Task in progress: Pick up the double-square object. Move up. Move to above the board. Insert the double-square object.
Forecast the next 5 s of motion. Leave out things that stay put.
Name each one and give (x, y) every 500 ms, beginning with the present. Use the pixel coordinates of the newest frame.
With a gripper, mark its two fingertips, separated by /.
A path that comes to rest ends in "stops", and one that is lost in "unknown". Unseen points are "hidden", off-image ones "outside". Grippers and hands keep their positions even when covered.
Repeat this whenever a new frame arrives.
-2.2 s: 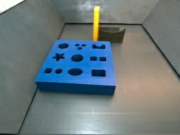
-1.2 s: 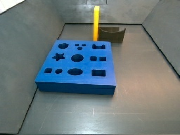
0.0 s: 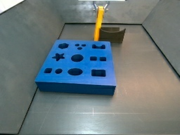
yellow double-square peg: (99, 24) (98, 24) (100, 21) (100, 12) (103, 3) (104, 0) (105, 0) (98, 0) (92, 0) (89, 0) (89, 0)
gripper: (105, 18)/(97, 18) (104, 18)/(96, 18) (105, 15)/(97, 15) (106, 4)/(97, 4) outside outside outside outside outside outside outside

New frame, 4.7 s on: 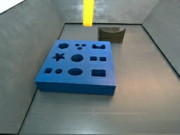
yellow double-square peg: (89, 0) (90, 1) (92, 2) (98, 2) (97, 4) (98, 8) (102, 17) (99, 27) (102, 35) (102, 35) (100, 43)
gripper: outside outside outside outside outside outside (108, 9)/(107, 5) (104, 20)/(103, 15) (106, 30)/(106, 24) (106, 30)/(105, 25) (105, 37)/(104, 31)

